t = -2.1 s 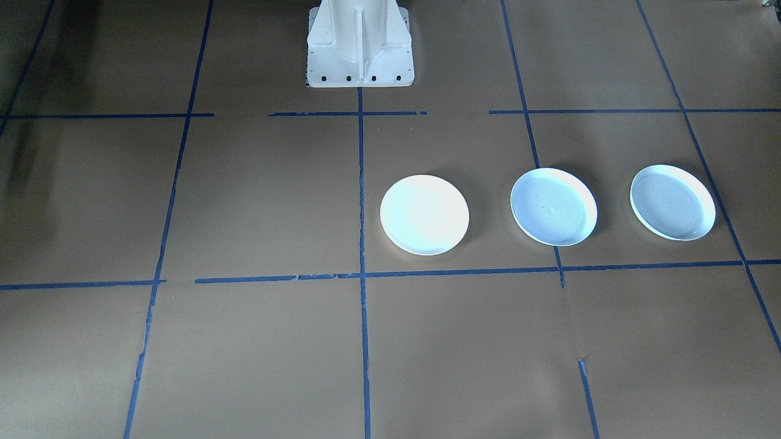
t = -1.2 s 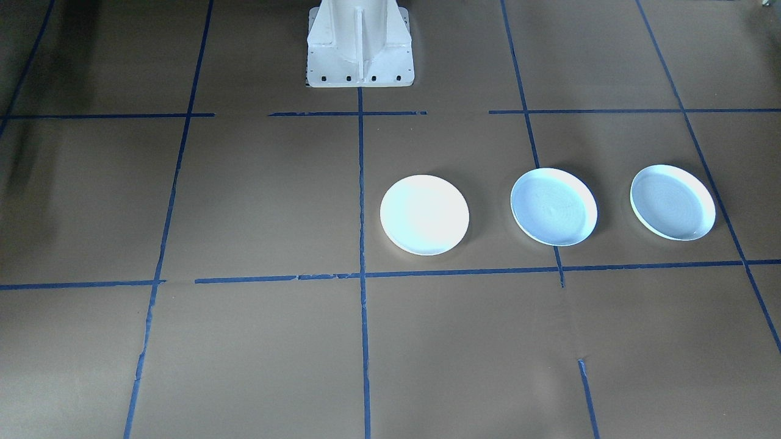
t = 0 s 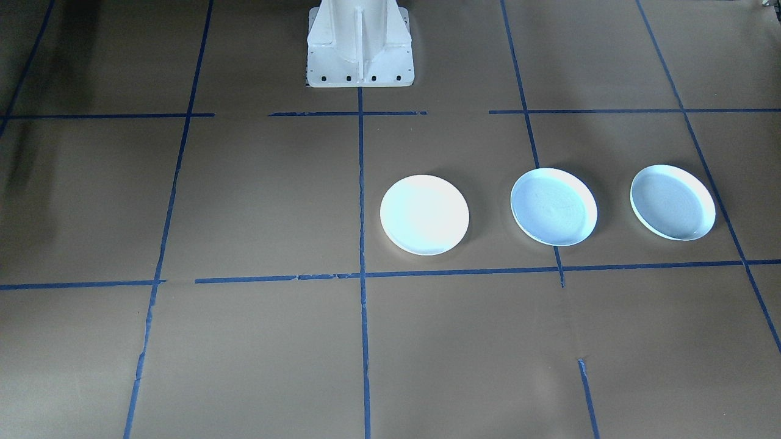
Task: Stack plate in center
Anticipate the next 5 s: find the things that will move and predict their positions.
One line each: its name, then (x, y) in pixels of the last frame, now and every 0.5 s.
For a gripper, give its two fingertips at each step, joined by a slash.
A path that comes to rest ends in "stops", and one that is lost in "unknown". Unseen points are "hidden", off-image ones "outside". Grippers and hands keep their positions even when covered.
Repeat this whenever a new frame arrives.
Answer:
light blue plate: (672, 202) (672, 202) (672, 202) (671, 202) (665, 201) (651, 193) (631, 178) (606, 180) (579, 191) (556, 201) (555, 204)
black gripper: outside outside outside (693, 194)/(714, 199) (696, 196)/(704, 199) (686, 188)/(690, 190) (667, 173)/(671, 176) (642, 175)/(647, 178) (614, 186)/(619, 189) (592, 195)/(597, 198) (593, 197)/(598, 200)

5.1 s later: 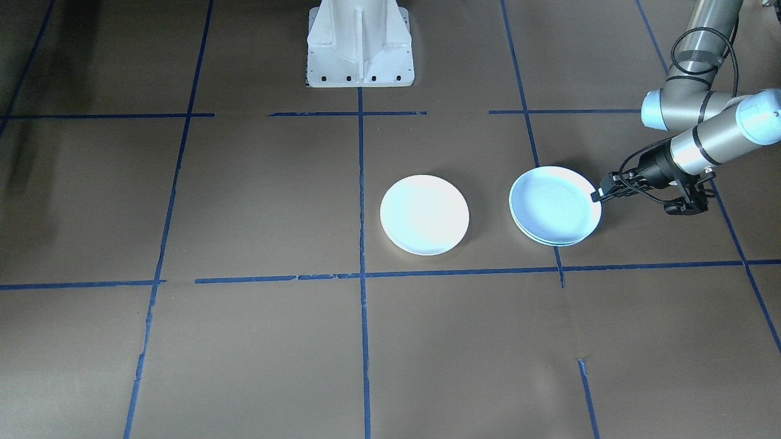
white plate: (425, 215) (425, 215) (425, 215) (425, 215) (425, 215) (425, 215) (425, 215) (425, 215) (423, 216) (420, 217) (469, 208)
black gripper: (593, 198)/(598, 200) (570, 194)/(587, 196) (544, 191)/(573, 192) (492, 189)/(518, 188) (446, 188)/(470, 186) (445, 199)/(469, 197) (444, 210)/(469, 208) (448, 210)/(468, 209) (454, 208)/(466, 207) (460, 206)/(464, 206) (511, 198)/(515, 199)

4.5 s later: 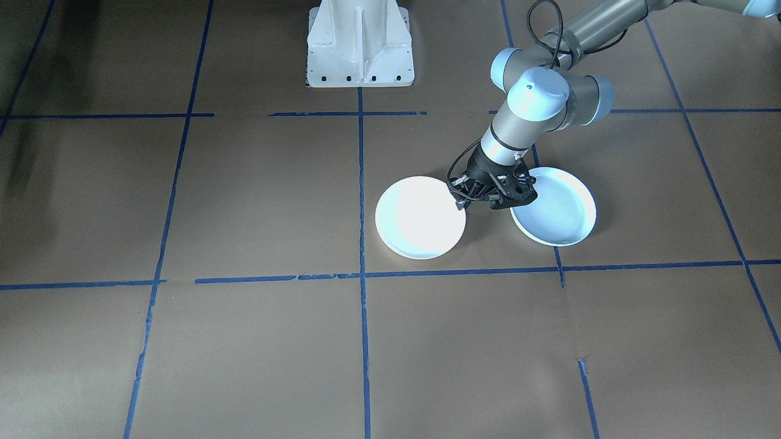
white plate: (420, 217) (474, 208) (526, 199) (541, 198) (556, 197) (565, 197) (563, 200) (562, 200) (561, 201) stops
black gripper: (460, 206)/(464, 206) (516, 197)/(520, 198) (568, 189)/(573, 190) (582, 189)/(587, 190) (596, 188)/(601, 189) (604, 189)/(609, 190) (601, 192)/(605, 194) (599, 193)/(604, 195) (598, 194)/(603, 196) (602, 194)/(612, 196) (612, 193)/(632, 196)

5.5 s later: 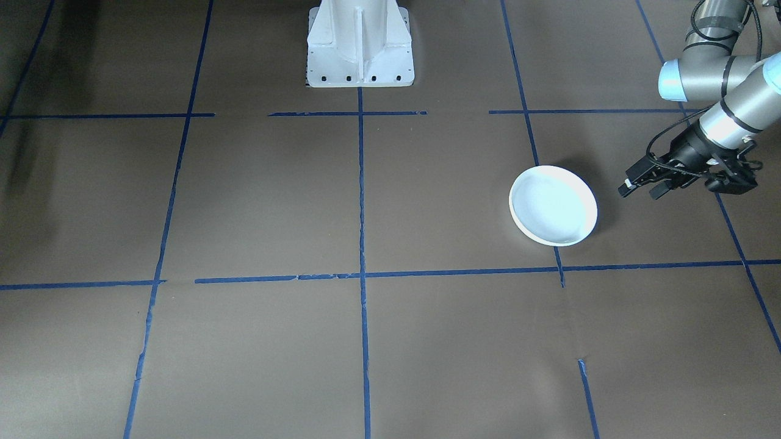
black gripper: (621, 193)/(653, 195) (710, 185)/(730, 188) (768, 179)/(780, 183) outside outside outside outside outside outside outside outside

